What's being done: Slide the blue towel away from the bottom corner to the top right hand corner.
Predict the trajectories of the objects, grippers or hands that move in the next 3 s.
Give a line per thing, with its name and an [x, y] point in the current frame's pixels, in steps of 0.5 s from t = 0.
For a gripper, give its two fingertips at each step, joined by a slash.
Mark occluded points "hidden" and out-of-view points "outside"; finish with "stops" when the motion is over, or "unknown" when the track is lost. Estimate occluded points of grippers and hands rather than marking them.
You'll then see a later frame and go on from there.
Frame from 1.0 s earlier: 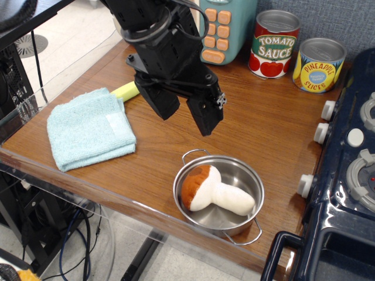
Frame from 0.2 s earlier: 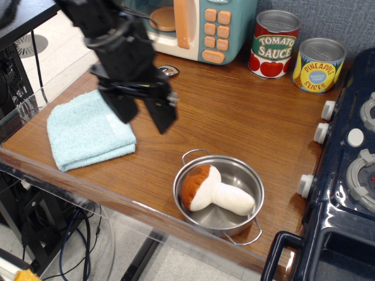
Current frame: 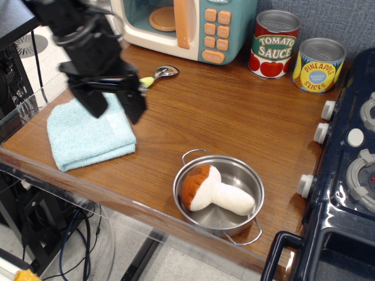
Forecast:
light blue folded towel: [91, 129] [91, 130] [92, 131] [111, 128] [154, 121] [208, 113] [251, 108]
black robot gripper: [98, 117]/[135, 123] [66, 131]/[108, 135] [64, 146]/[104, 151] [87, 144]/[126, 150] [133, 135]/[171, 141] [188, 125]/[225, 132] [229, 118]/[266, 125]

